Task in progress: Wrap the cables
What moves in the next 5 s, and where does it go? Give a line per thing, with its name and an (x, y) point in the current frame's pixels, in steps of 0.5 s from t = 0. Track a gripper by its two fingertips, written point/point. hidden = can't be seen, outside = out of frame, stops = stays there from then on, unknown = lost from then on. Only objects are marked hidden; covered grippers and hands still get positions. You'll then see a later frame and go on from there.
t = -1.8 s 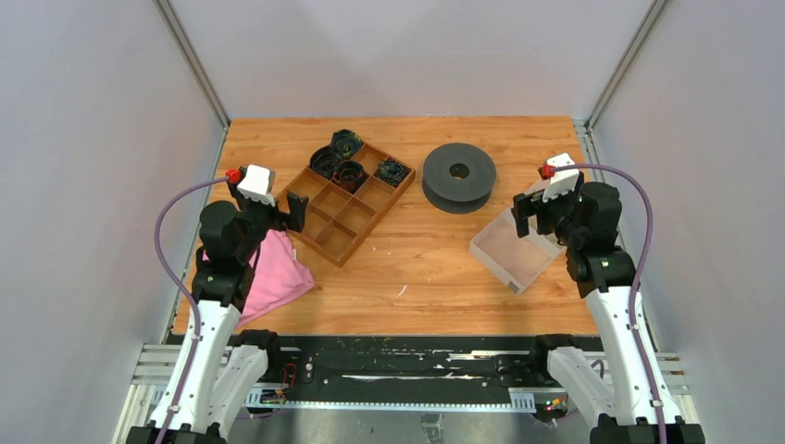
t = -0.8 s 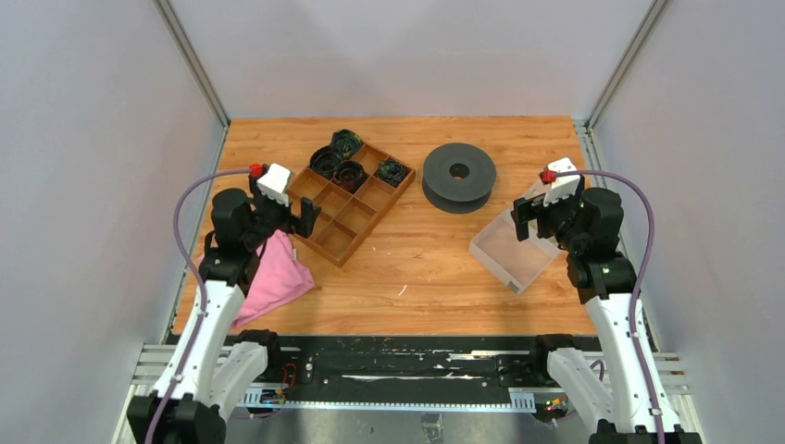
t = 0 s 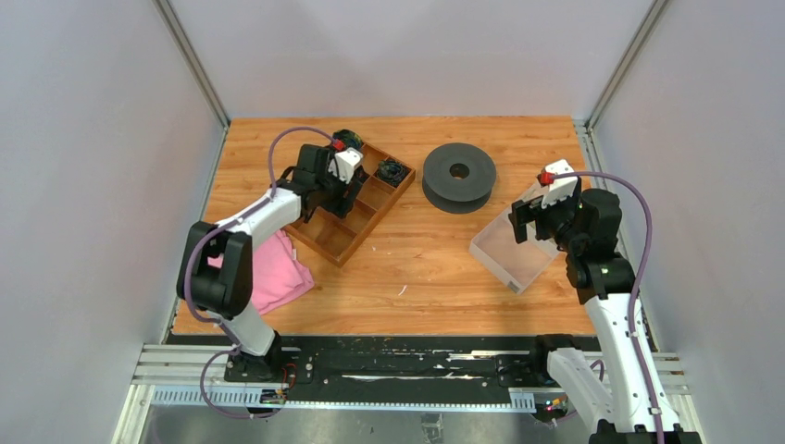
wooden compartment tray: (345, 201) (343, 200) (315, 188) (293, 179) stops
dark grey spool: (459, 177) (459, 177) (459, 177) (459, 177) (459, 177) (459, 177) (435, 198) (411, 221) (396, 236) stops
robot's left gripper: (333, 195)/(352, 208) (338, 214)/(342, 216) (320, 207)/(322, 207) (300, 183)/(313, 183) (281, 163)/(312, 164) (286, 161)/(317, 166) (290, 163)/(320, 168) (288, 164)/(318, 170) (282, 170)/(314, 178) stops
robot's right gripper: (511, 214)/(548, 198) (509, 215)/(545, 199) (508, 216)/(545, 199) (489, 214)/(520, 195) (448, 189)/(472, 170) (433, 188)/(456, 169) (430, 197)/(452, 180) (409, 230)/(425, 210) (390, 260)/(401, 230) (447, 222)/(468, 196) (506, 221)/(534, 215)

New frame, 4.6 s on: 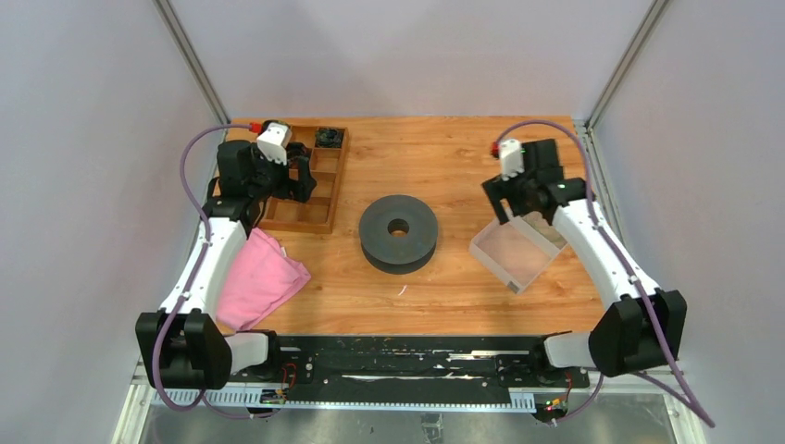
clear plastic box: (530, 235) (530, 235) (530, 235) (525, 233) (518, 223) (520, 214) stops
thin green cable: (551, 216) (551, 216) (551, 216) (545, 214) (531, 201) (525, 190) (524, 189) (524, 189) (524, 189) (523, 186) (518, 157)
robot's right gripper: (496, 213)/(524, 197) (505, 220)/(533, 218) (496, 212)/(522, 214) (498, 208)/(514, 209) (486, 201)/(493, 199) (487, 202)/(497, 195) (514, 181)/(535, 173) (529, 183)/(550, 177) (531, 188)/(550, 178) (537, 187)/(542, 184) (542, 120)/(544, 119)

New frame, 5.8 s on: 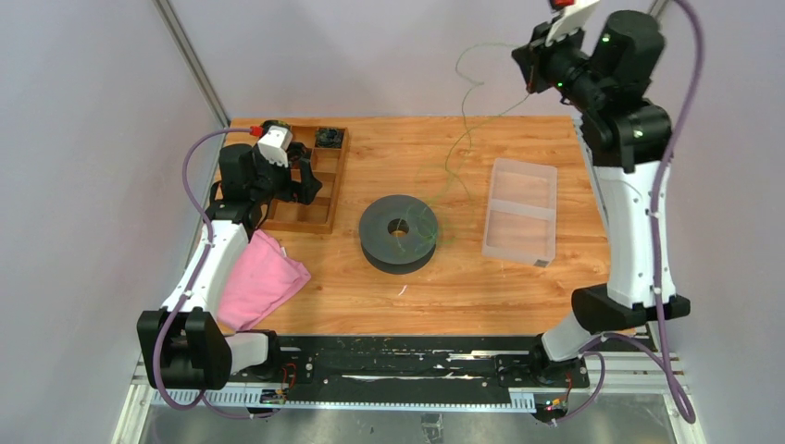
thin green cable: (455, 163) (463, 168) (465, 183) (459, 208) (460, 215) stops
robot's left gripper: (291, 175)/(321, 183) (291, 175)/(321, 183) (290, 174)/(321, 183) (293, 173)/(323, 183) (311, 178)/(339, 192) (363, 205)/(386, 226) (399, 226)/(407, 260) (404, 237)/(405, 271) (404, 237)/(405, 270) (404, 246)/(407, 272) (387, 227)/(398, 242)
robot's right gripper: (514, 51)/(515, 51) (501, 74)/(503, 73) (481, 139)/(482, 138) (475, 220)/(476, 219) (474, 257)/(489, 241) (472, 235)/(487, 218) (478, 245)/(495, 229) (485, 241)/(503, 227) (485, 241)/(502, 227) (484, 241)/(501, 227) (481, 227)/(498, 213)

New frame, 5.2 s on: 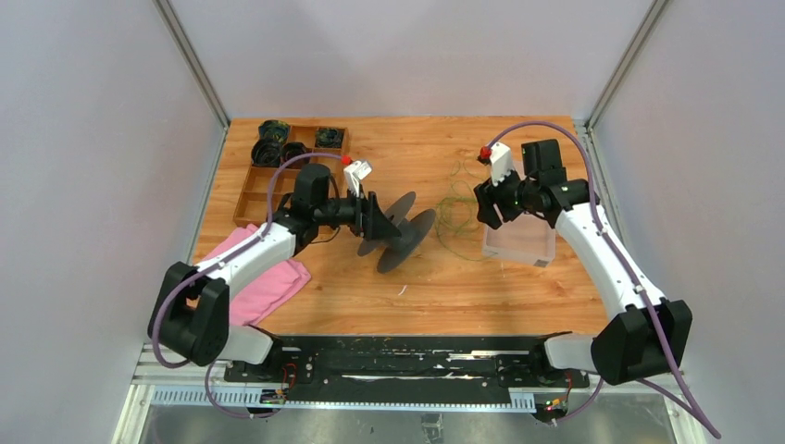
robot's left gripper: (390, 225)/(401, 232) (394, 215)/(401, 210) (389, 218)/(397, 216) (382, 221)/(394, 219) (377, 219)/(391, 219) (373, 217)/(389, 221) (368, 212)/(384, 221) (363, 205)/(380, 216) (361, 203)/(378, 215) (356, 193)/(374, 207) (354, 179)/(373, 198)
robot's right gripper: (479, 217)/(496, 203) (478, 216)/(494, 202) (478, 216)/(494, 202) (477, 217)/(493, 203) (470, 221)/(485, 207) (460, 225)/(473, 215) (465, 213)/(476, 207) (471, 211)/(479, 207) (473, 210)/(475, 209) (483, 181)/(484, 180) (512, 125)/(513, 124)

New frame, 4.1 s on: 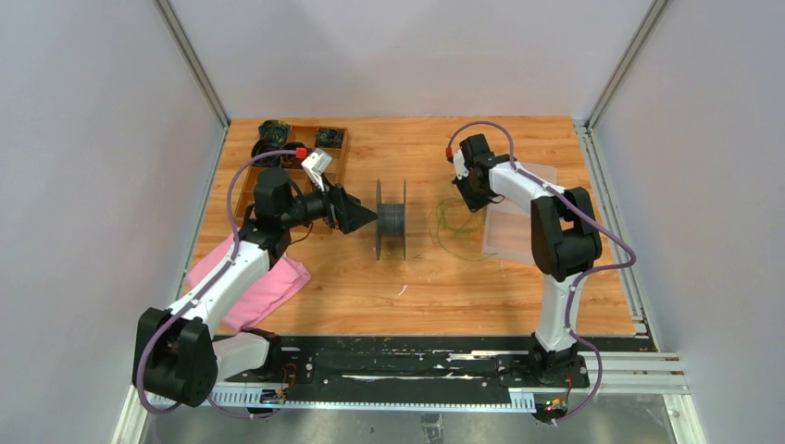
thin green cable: (460, 215) (459, 209) (458, 202) (457, 208) (457, 209) (466, 200) (493, 223) (489, 221) (463, 228) (460, 229) (457, 166)
robot's left gripper: (360, 203)/(377, 214) (355, 189)/(374, 204) (353, 177)/(372, 197) (348, 182)/(368, 203) (348, 182)/(368, 203) (353, 170)/(373, 196) (390, 168)/(403, 202) (413, 181)/(423, 213) (436, 174)/(444, 208) (443, 188)/(443, 188) (399, 103)/(399, 103)
robot's right gripper: (474, 210)/(475, 209) (492, 161)/(493, 160) (503, 132)/(507, 130) (454, 243)/(469, 227) (458, 255)/(459, 254) (502, 140)/(503, 139) (534, 97)/(536, 97) (516, 108)/(517, 107) (483, 122)/(484, 121) (494, 126)/(495, 125) (577, 105)/(579, 104)

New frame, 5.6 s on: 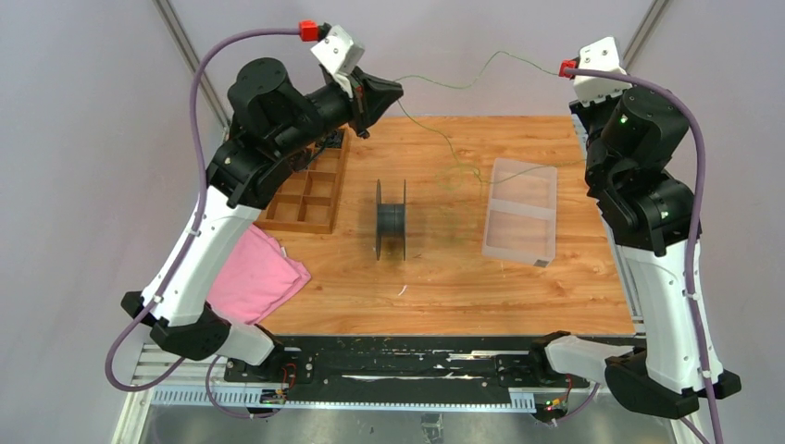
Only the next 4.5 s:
thin green cable: (465, 146) (483, 224) (484, 235) (484, 239) (479, 244) (471, 249) (466, 253) stops
robot's left gripper: (402, 89)/(402, 89) (433, 151)/(433, 151) (446, 154)/(446, 154) (449, 159)/(449, 159) (449, 158)/(452, 160) (425, 136)/(440, 144) (402, 128)/(420, 140) (380, 136)/(403, 158) (374, 140)/(398, 163) (372, 140)/(396, 165)
robot's right gripper: (626, 97)/(628, 96) (575, 120)/(577, 119) (538, 156)/(540, 154) (508, 194)/(525, 178) (477, 266)/(487, 251) (466, 258)/(475, 244) (461, 266)/(468, 251) (454, 277)/(460, 260) (453, 267)/(457, 256) (449, 250)/(450, 249)

